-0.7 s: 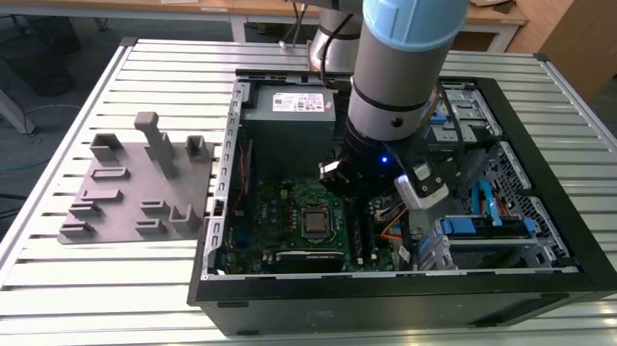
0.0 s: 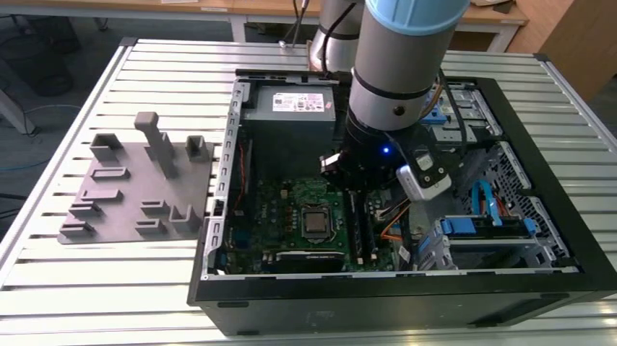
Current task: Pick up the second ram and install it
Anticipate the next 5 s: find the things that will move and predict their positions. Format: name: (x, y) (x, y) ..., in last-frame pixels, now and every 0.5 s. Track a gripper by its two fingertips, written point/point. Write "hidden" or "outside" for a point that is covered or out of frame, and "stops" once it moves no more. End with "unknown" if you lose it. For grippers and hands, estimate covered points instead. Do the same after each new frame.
gripper: (359, 201)/(358, 201) (359, 201)/(358, 201) (359, 201)/(358, 201) (358, 199)/(357, 199) (356, 196)/(355, 196) (354, 189)/(353, 189) (352, 189)/(352, 189) (352, 190)/(351, 190) (352, 190)/(351, 190) (353, 187)/(353, 187) (354, 196)/(354, 196)

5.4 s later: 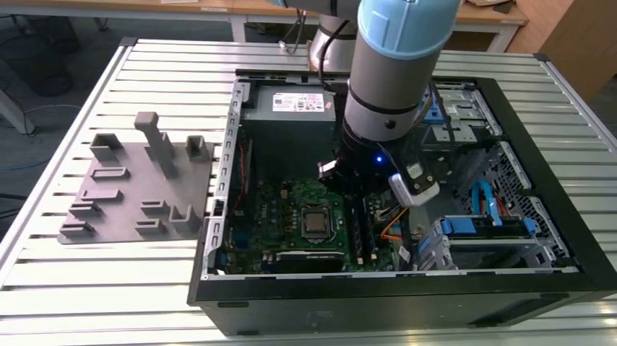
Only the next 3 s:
gripper: (355, 204)/(355, 204) (356, 216)/(356, 216) (356, 224)/(356, 224) (356, 226)/(355, 226) (356, 226)/(355, 226) (357, 223)/(357, 223) (357, 218)/(357, 218)

